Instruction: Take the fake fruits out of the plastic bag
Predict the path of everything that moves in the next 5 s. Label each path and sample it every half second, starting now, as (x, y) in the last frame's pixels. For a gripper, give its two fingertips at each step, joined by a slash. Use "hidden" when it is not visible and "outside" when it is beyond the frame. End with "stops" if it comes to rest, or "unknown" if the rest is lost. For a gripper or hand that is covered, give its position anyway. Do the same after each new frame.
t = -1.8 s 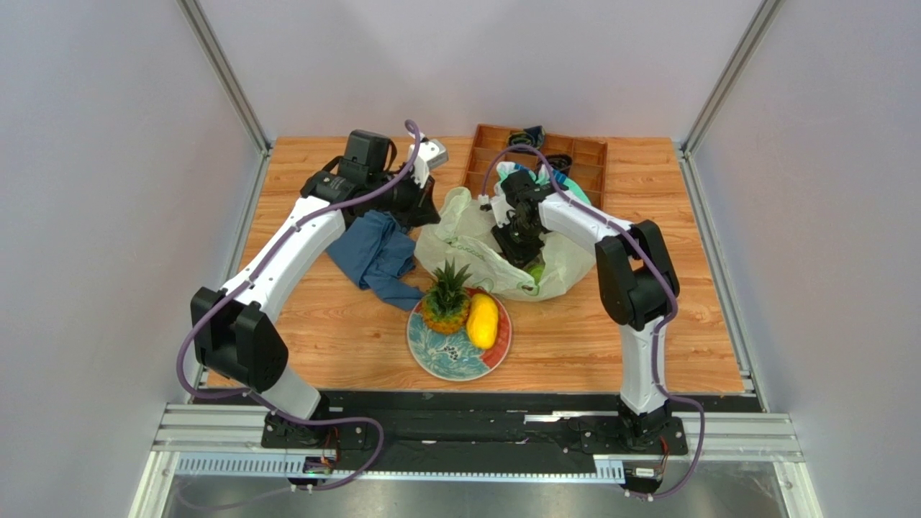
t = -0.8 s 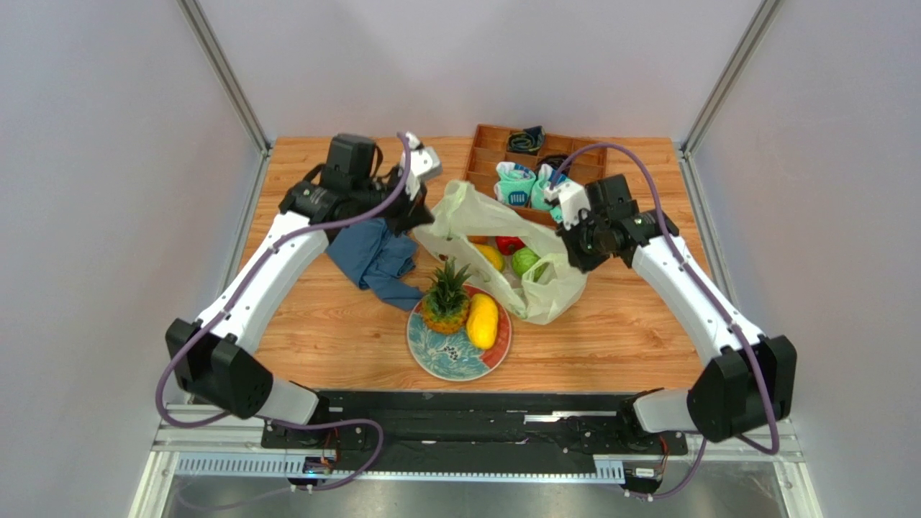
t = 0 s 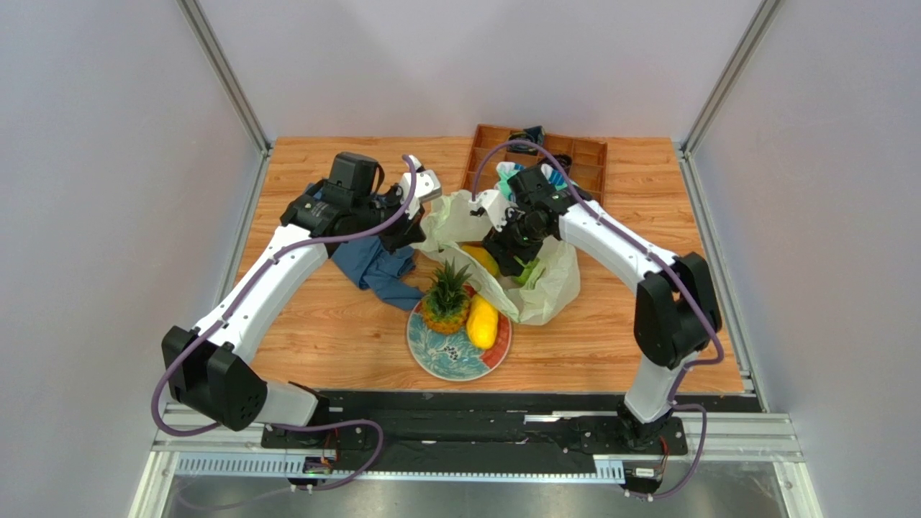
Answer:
pale green plastic bag: (504, 256) (504, 255) (503, 250) (501, 246) (505, 245) (507, 244) (508, 243) (505, 252) (500, 252) (505, 245) (504, 229)
round green fruit: (525, 268) (521, 264) (515, 254) (449, 295) hidden hidden hidden (446, 350) (459, 348) stops
robot's left gripper: (425, 238)/(425, 238) (428, 235)/(428, 235) (435, 223)/(435, 223) (446, 203)/(446, 203) (431, 218)/(431, 218) (428, 231)/(428, 231) (433, 219)/(433, 219) (430, 226)/(430, 226) (418, 241)/(418, 241) (421, 226)/(421, 226) (436, 182)/(436, 182)
robot's right gripper: (505, 273)/(518, 253) (516, 279)/(532, 254) (516, 250)/(531, 222) (450, 322)/(440, 285) (428, 359)/(405, 333) (430, 354)/(407, 332) (414, 343)/(385, 304) (502, 232)/(510, 196) (519, 293)/(528, 268) (509, 243)/(532, 223) (496, 246)/(511, 228)

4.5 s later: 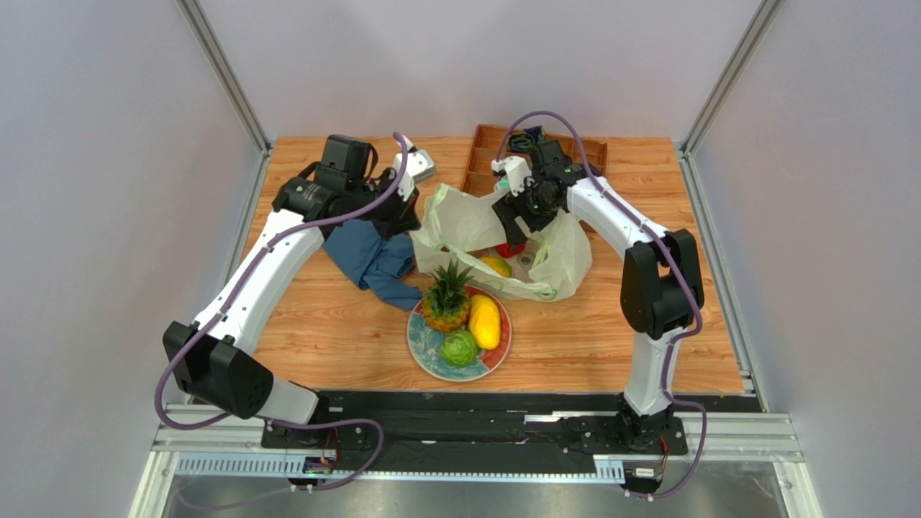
pale green plastic bag: (505, 245) (504, 229) (503, 232) (503, 233) (504, 233) (505, 227) (501, 222) (478, 231) (480, 232) (482, 229) (482, 224)
red bell pepper: (511, 245) (501, 238) (506, 238) (505, 234) (514, 235) (486, 254) (393, 332) hidden hidden (422, 336) (423, 332)
robot's left gripper: (421, 226)/(421, 226) (436, 182)/(436, 182) (443, 186)/(443, 186) (445, 189)/(445, 189) (446, 188)/(446, 188) (446, 172)/(446, 172) (420, 196)/(420, 196) (414, 209)/(414, 209) (423, 209)/(423, 209) (428, 202)/(428, 202) (431, 190)/(431, 190)
robot's right gripper: (509, 243)/(532, 223) (496, 246)/(511, 228) (499, 252)/(522, 232) (498, 241)/(518, 224) (513, 236)/(530, 215) (495, 271)/(503, 240) (409, 354)/(404, 321) (405, 357)/(406, 324) (417, 350)/(420, 316) (414, 350)/(417, 305) (435, 261)/(449, 222)

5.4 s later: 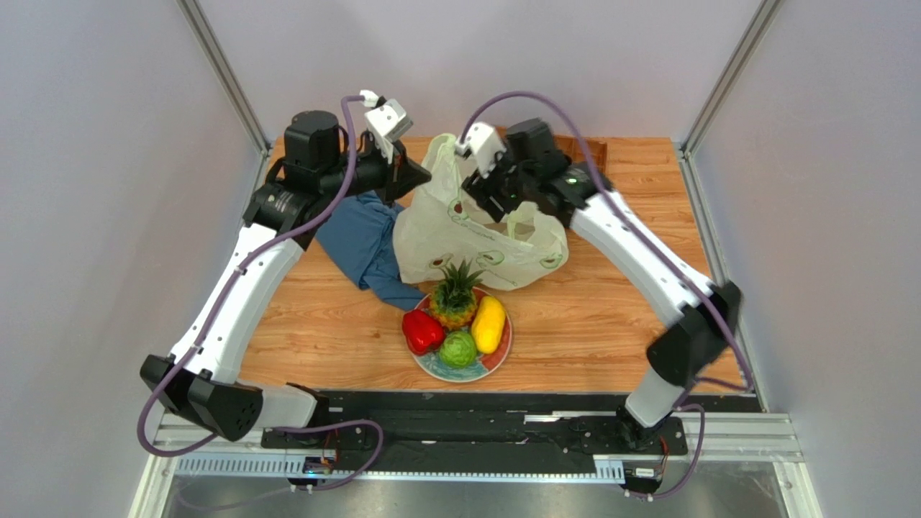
pale green plastic bag: (478, 223) (508, 169) (507, 207) (495, 212) (495, 230) (494, 232) (494, 226) (494, 222) stops
orange-green papaya: hidden hidden hidden hidden (508, 253) (508, 253) hidden (502, 220) (503, 219) (517, 316) (507, 334)
robot's left gripper: (431, 175)/(431, 175) (463, 87)/(463, 87) (431, 228)/(431, 228) (427, 224)/(427, 224) (419, 221)/(419, 221) (417, 234)/(417, 234) (419, 235)/(419, 235) (421, 232)/(421, 232) (426, 224)/(426, 224) stops
robot's right gripper: (481, 205)/(498, 182) (582, 147)/(609, 132) (558, 250)/(581, 228) (520, 211)/(535, 194) (532, 284)/(543, 263) (512, 254)/(524, 230) (512, 252)/(520, 224) (518, 240)/(521, 226) (521, 221)/(528, 205) (541, 325)/(539, 306) (524, 330)/(519, 312)

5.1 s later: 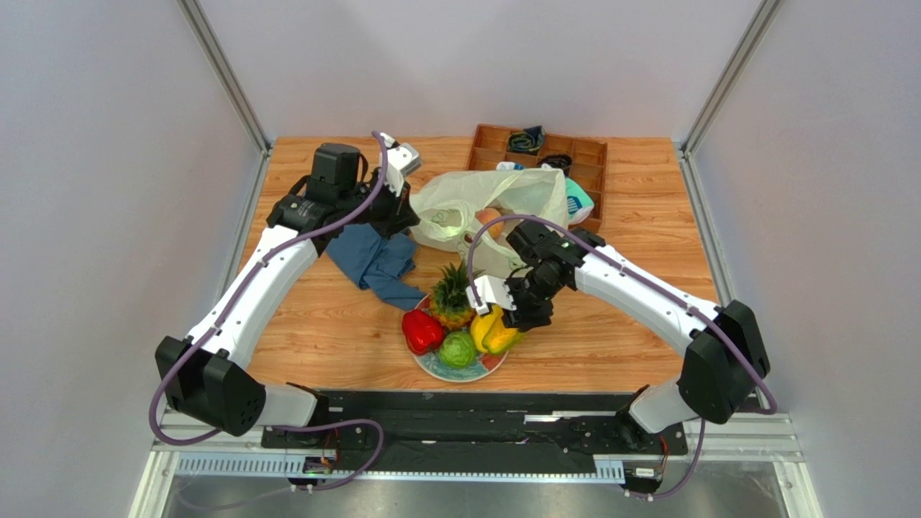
pale green plastic bag: (491, 217) (492, 217) (493, 215) (497, 217) (497, 227) (499, 231) (498, 234) (495, 232) stops
robot's left gripper: (418, 220)/(418, 220) (417, 220)/(417, 220) (421, 224)/(421, 224) (425, 222)/(425, 222) (426, 228)/(426, 228) (425, 229)/(425, 229) (424, 235)/(424, 235) (424, 236)/(424, 236) (426, 239)/(426, 239) (427, 238)/(427, 238) (432, 246)/(432, 246)
robot's right gripper: (522, 329)/(515, 312) (514, 329)/(506, 313) (515, 346)/(498, 309) (532, 265)/(541, 220) (505, 274)/(509, 261) (519, 274)/(526, 257) (505, 239)/(522, 219) (491, 243)/(513, 218) (491, 243)/(510, 224) (490, 242)/(510, 223) (479, 233)/(504, 211)

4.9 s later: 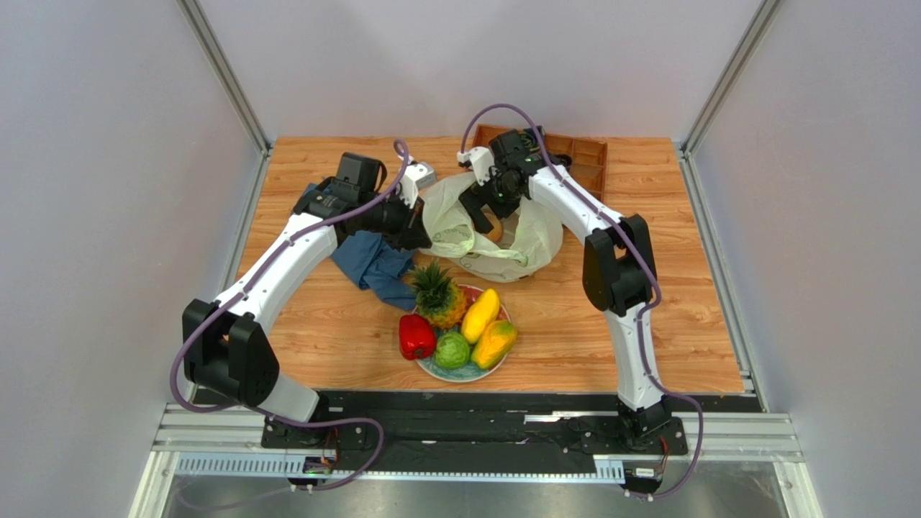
pale green plastic bag: (492, 227) (492, 229) (501, 232) (530, 246) (542, 270) (544, 268) (545, 269) (545, 269) (543, 269) (530, 253) (512, 223)
peach: (491, 229) (492, 230) (510, 239) (543, 248) (487, 260) (475, 310) (469, 326) stops
robot's left gripper: (431, 245)/(431, 245) (434, 248)/(434, 248) (434, 247)/(434, 247) (444, 236)/(444, 236) (452, 221)/(452, 221) (459, 195)/(459, 195) (454, 201)/(454, 201) (450, 204)/(450, 204) (450, 206)/(450, 206) (466, 135)/(466, 135) (408, 150)/(439, 170)
robot's right gripper: (480, 231)/(505, 209) (484, 238)/(499, 225) (518, 248)/(534, 232) (543, 234)/(560, 216) (498, 273)/(505, 247) (492, 321)/(488, 294) (485, 340)/(481, 314) (480, 342)/(476, 301) (492, 334)/(491, 292) (566, 186)/(609, 156) (608, 232)/(654, 220)

